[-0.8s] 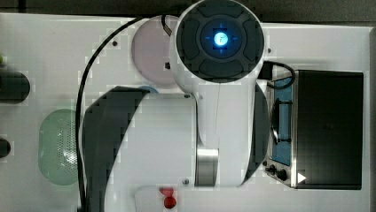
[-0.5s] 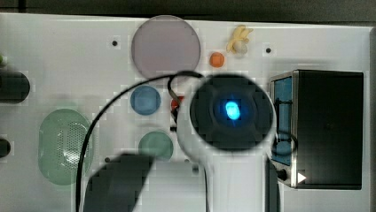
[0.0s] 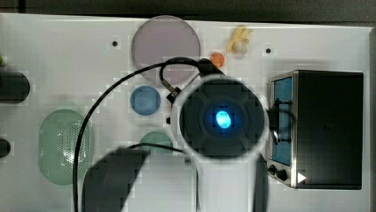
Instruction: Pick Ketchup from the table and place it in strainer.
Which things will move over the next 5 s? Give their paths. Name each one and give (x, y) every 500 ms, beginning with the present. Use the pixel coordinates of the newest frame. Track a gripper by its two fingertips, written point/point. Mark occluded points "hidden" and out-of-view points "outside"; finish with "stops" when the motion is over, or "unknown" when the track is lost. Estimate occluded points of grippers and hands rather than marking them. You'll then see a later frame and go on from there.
red ketchup bottle: hidden hidden (181, 121) (181, 121) (181, 121) (182, 121) hidden (116, 138) (90, 142) (60, 148) (75, 149)
gripper: (214, 134)/(184, 105) (210, 122)/(179, 114) (205, 111)/(178, 112) (201, 109)/(176, 112) (195, 118)/(177, 120) (198, 119)/(180, 121) (192, 115)/(169, 118) (136, 110)/(112, 113) (78, 134)/(57, 135) (57, 140)/(36, 138) (75, 143)/(48, 139)

